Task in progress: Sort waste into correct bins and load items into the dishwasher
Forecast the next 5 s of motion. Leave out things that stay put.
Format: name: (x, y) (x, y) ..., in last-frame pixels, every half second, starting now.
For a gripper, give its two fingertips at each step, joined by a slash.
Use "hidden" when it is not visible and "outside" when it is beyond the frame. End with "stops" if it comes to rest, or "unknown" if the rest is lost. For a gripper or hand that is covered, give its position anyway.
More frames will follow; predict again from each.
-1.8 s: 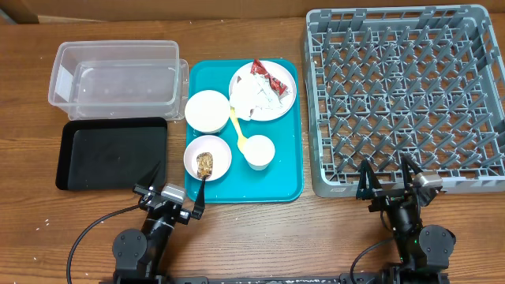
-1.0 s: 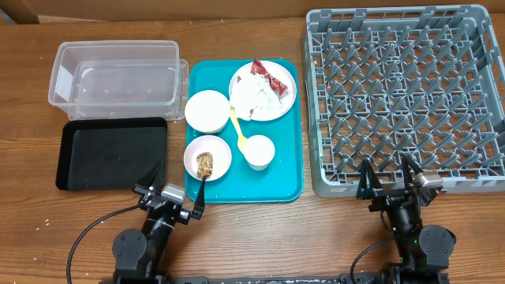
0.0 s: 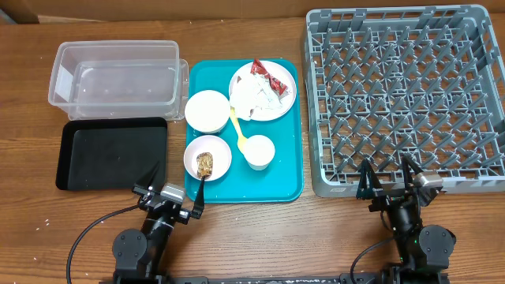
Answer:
crumpled white napkin: (255, 96) (255, 96) (255, 96) (255, 96) (255, 96) (255, 96) (255, 96) (255, 96) (255, 95) (254, 81) (210, 74)
red wrapper: (269, 78) (269, 78) (269, 78) (269, 78) (269, 78) (269, 78) (269, 78) (269, 79) (268, 80) (267, 62) (219, 51)
robot's left gripper: (161, 162)/(202, 177) (161, 162)/(202, 177) (157, 160)/(200, 174) (140, 136)/(189, 150) (138, 55)/(188, 70) (204, 39)/(243, 53) (242, 59)/(276, 68) (247, 70)/(280, 74) (260, 82)/(263, 83) (261, 67)/(261, 67) (201, 42)/(201, 42)
robot's right gripper: (365, 160)/(404, 156) (365, 160)/(404, 156) (366, 159)/(406, 154) (382, 155)/(431, 146) (389, 127)/(440, 122) (379, 113)/(424, 116) (369, 123)/(410, 128) (369, 125)/(410, 130) (368, 128)/(410, 133) stops

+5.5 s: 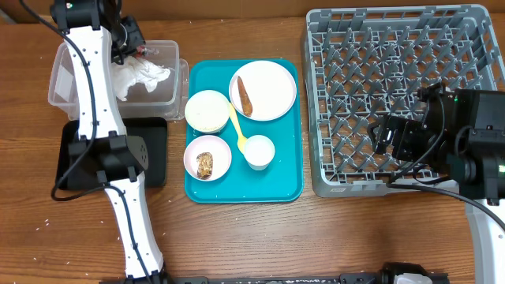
crumpled white napkin: (139, 77) (141, 92) stops
red wrapper: (139, 52) (154, 69) stops
carrot: (245, 96) (245, 96) (245, 96) (245, 96) (242, 88) (239, 78) (237, 68) (173, 107) (132, 155) (142, 162) (145, 161)
robot's left gripper: (135, 53)/(135, 53) (122, 66)/(155, 50) (144, 43)/(174, 34) (238, 78)/(268, 76) (237, 95)/(262, 92) (246, 96)/(253, 96) (245, 71)/(248, 71) (159, 56)/(164, 56) (127, 154)/(130, 152) (127, 161)/(149, 148) (207, 126)/(228, 132)

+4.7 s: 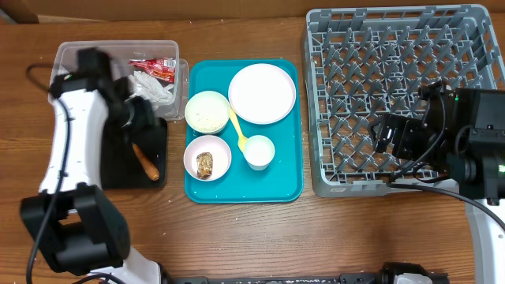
white cup: (259, 152) (259, 152) (275, 148) (270, 146) (271, 146) (273, 130) (282, 83) (306, 88) (339, 92) (366, 102) (365, 140)
robot's left gripper: (141, 131)/(165, 123) (224, 139)/(242, 147) (229, 141)/(245, 147) (245, 126)/(259, 129) (260, 138)/(266, 140) (262, 113)/(262, 113) (273, 84)/(273, 84) (276, 85)/(276, 85) (278, 89)/(279, 84) (263, 91)/(271, 87) (227, 97)/(240, 95)
robot's right gripper: (368, 127)/(410, 133) (369, 127)/(410, 133) (368, 128)/(410, 133) (368, 128)/(410, 133) (368, 128)/(409, 134) (361, 120)/(399, 124) (314, 88)/(334, 78) (285, 96)/(298, 82) (284, 91)/(294, 81) (378, 111)/(399, 120) (364, 151)/(389, 158)

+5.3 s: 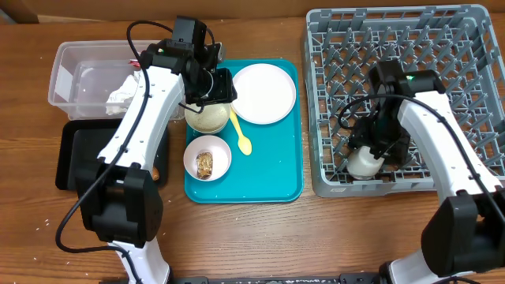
pink bowl: (208, 158) (208, 158) (208, 158) (212, 153) (179, 146) (134, 139) (144, 123) (182, 103) (261, 153) stops
brown food scrap: (204, 165) (204, 165) (204, 165) (208, 159) hidden hidden (115, 162) stops
robot's left gripper: (222, 98)/(237, 96) (207, 118)/(228, 116) (226, 155)/(238, 154) (228, 165)/(228, 165) (198, 137)/(198, 137) (124, 134)/(124, 133) (113, 124)/(113, 124) (241, 105)/(241, 105) (272, 169)/(272, 169) (274, 146)/(285, 161) (205, 94)/(223, 96)
robot's right gripper: (355, 151)/(386, 160) (362, 112)/(408, 126) (372, 108)/(420, 121) (373, 110)/(421, 124) (373, 109)/(421, 123) (373, 107)/(421, 121) stops

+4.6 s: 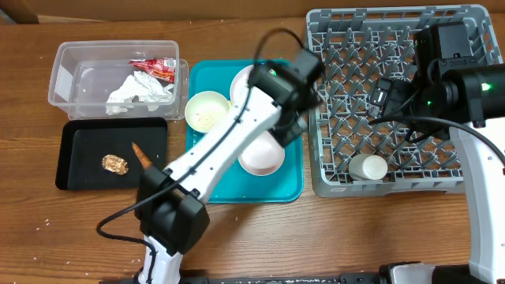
white bowl: (208, 112) (208, 112) (207, 112) (205, 115) (185, 108) (145, 116) (128, 130) (121, 125) (118, 125) (122, 126) (155, 132)
rice: (208, 119) (208, 119) (208, 119) (206, 121) (185, 116) (141, 125) (119, 146) (113, 149) (117, 151) stops
robot's left gripper: (272, 122)/(288, 138) (213, 104)/(229, 106) (223, 119)/(231, 121) (228, 123)/(228, 123) (222, 99)/(222, 99) (153, 116)/(153, 116) (139, 129)/(139, 129) (127, 112)/(127, 112) (116, 121)/(116, 121) (109, 113)/(109, 113) (113, 113)/(113, 113)

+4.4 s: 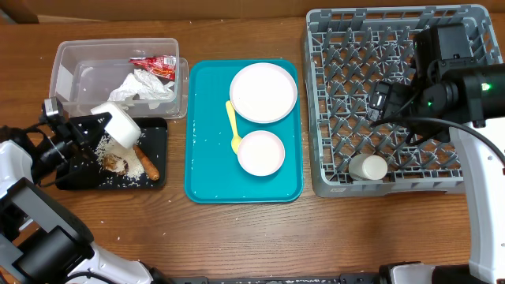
pink bowl: (261, 153) (261, 153) (261, 153) (261, 153) (261, 153) (261, 153) (260, 154) (270, 117) (298, 56) (317, 47) (336, 37)
white bowl: (116, 125) (148, 131) (180, 136) (206, 141) stops
robot's left gripper: (111, 115)/(111, 115) (109, 113)/(109, 113) (231, 115)/(231, 115) (224, 143)/(224, 143) (221, 144)/(230, 146) (148, 84)/(185, 74) (140, 84)/(179, 72) stops
robot's right gripper: (372, 111)/(420, 123) (372, 111)/(420, 123) (371, 108)/(419, 121) (370, 107)/(418, 120) (351, 96)/(396, 108) (252, 118)/(289, 115) (265, 147)/(282, 140) (280, 140)/(280, 140) (376, 19)/(376, 19) (369, 15)/(370, 15) (365, 30)/(365, 30)

